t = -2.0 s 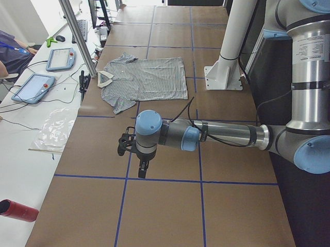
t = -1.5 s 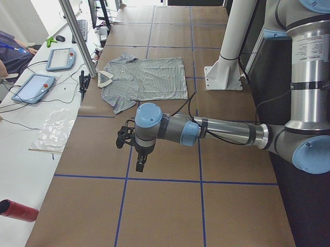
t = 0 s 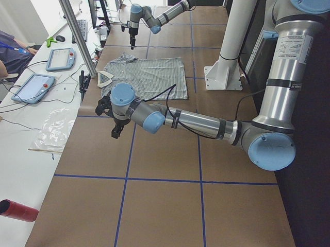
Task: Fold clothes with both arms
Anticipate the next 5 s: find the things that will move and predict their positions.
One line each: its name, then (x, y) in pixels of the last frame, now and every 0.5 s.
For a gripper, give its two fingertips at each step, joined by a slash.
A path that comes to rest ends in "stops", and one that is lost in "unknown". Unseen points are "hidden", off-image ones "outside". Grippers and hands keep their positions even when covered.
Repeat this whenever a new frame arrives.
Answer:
robot's left gripper: (118, 135)/(127, 120) (117, 134)/(125, 119) (117, 134)/(126, 119) (117, 134)/(126, 119) (117, 133)/(126, 119) (117, 132)/(126, 118) (116, 133)/(125, 118) (117, 134)/(126, 119) (117, 134)/(126, 119) (116, 124)/(125, 111) (120, 103)/(125, 90)
robot's right gripper: (133, 50)/(132, 45) (128, 55)/(128, 50) (126, 55)/(125, 50) (126, 55)/(125, 51) (125, 54)/(125, 53) (125, 54)/(125, 54) (125, 53)/(125, 53) (123, 60)/(123, 60) (120, 63)/(120, 63) (123, 65)/(123, 60) (129, 54)/(128, 48)

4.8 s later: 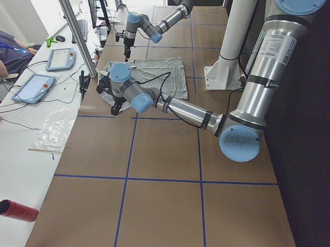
robot's left gripper: (118, 109)/(125, 96) (120, 98)/(123, 86) (112, 107)/(113, 96) (114, 114)/(115, 104) (115, 115)/(116, 106) (115, 115)/(116, 107) (115, 115)/(116, 109) (115, 111)/(115, 111) (116, 102)/(116, 102) (121, 84)/(121, 84) (120, 85)/(120, 85)
robot's right gripper: (128, 60)/(127, 54) (129, 42)/(129, 37) (133, 34)/(133, 30) (136, 33)/(135, 28) (138, 32)/(136, 27) (138, 33)/(137, 28) stops

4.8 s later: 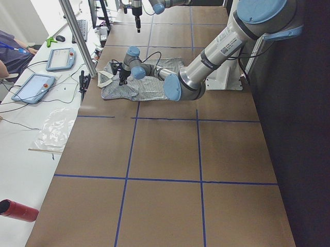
robot's left gripper: (120, 85)/(120, 85) (119, 84)/(119, 83) (119, 84)/(119, 83) (126, 82)/(125, 72) (140, 80)/(140, 69) (147, 75)/(147, 64) (147, 73)/(147, 62) (147, 73)/(147, 62) (147, 73)/(147, 62) (147, 74)/(147, 63) (160, 79)/(158, 68)
robot's right gripper: (139, 33)/(138, 29) (140, 34)/(138, 29) (140, 34)/(139, 29) (144, 35)/(143, 31) (161, 44)/(162, 39) (176, 57)/(177, 51) (179, 60)/(180, 54) (179, 61)/(180, 55) (179, 60)/(180, 57) (180, 59)/(180, 59) (179, 55)/(179, 55)

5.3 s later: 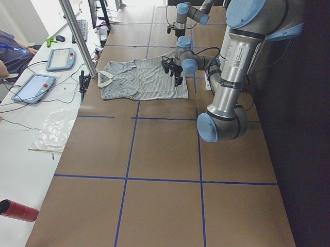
striped polo shirt: (145, 79) (145, 78) (145, 78) (145, 78) (145, 78) (145, 78) (146, 78) (146, 77) (152, 75) (160, 73) (156, 74)
robot's left gripper: (174, 85)/(170, 76) (188, 94)/(183, 86) (190, 99)/(184, 91) (190, 101)/(184, 93) (190, 101)/(185, 95) (190, 101)/(185, 95) (188, 99)/(186, 96) (188, 94)/(188, 93) (190, 85)/(189, 85) (201, 78)/(201, 78) (202, 76)/(201, 76)
robot's right gripper: (179, 52)/(179, 52) (178, 51)/(178, 51) (178, 51)/(178, 51) (178, 51)/(178, 51) (178, 51)/(178, 51) (178, 51)/(178, 50) (177, 50)/(177, 50) (177, 50)/(177, 50) (182, 47)/(182, 47) (196, 44)/(196, 44) (192, 43)/(192, 43)

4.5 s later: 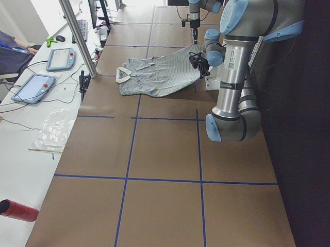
striped polo shirt: (160, 73) (156, 74) (151, 76) (147, 77) (144, 76) (141, 76) stops
robot's left gripper: (202, 78)/(201, 78) (201, 76)/(201, 76) (176, 76)/(176, 75) (149, 83)/(149, 83) (131, 89)/(131, 89) (125, 92)/(125, 92) (124, 91)/(124, 91) (124, 89)/(124, 88) (124, 91)/(123, 83) (128, 87)/(125, 76) (128, 85)/(126, 75)
robot's right gripper: (196, 44)/(196, 44) (191, 43)/(191, 43) (169, 41)/(169, 41) (147, 46)/(147, 45) (133, 50)/(133, 50) (127, 49)/(127, 49) (126, 50)/(126, 49) (127, 52)/(127, 52) (127, 52)/(129, 49) (145, 51)/(146, 47) (157, 57)/(157, 52)

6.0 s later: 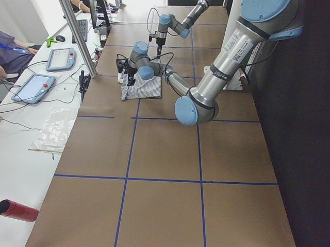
striped polo shirt: (141, 77) (146, 75) (155, 71) (168, 65) (172, 64) stops
robot's left gripper: (128, 86)/(126, 75) (129, 85)/(126, 74) (130, 83)/(127, 72) (134, 83)/(131, 72) (140, 81)/(137, 70) (163, 79)/(157, 70) (176, 83)/(169, 76) (179, 87)/(173, 80) (177, 86)/(174, 83) (176, 84)/(175, 84) (165, 85)/(165, 85)
robot's right gripper: (159, 59)/(159, 58) (160, 57)/(160, 57) (179, 50)/(179, 50) (199, 48)/(199, 48) (202, 49)/(202, 47) (188, 45)/(189, 41) (180, 41)/(182, 38) (179, 41)/(181, 38) stops

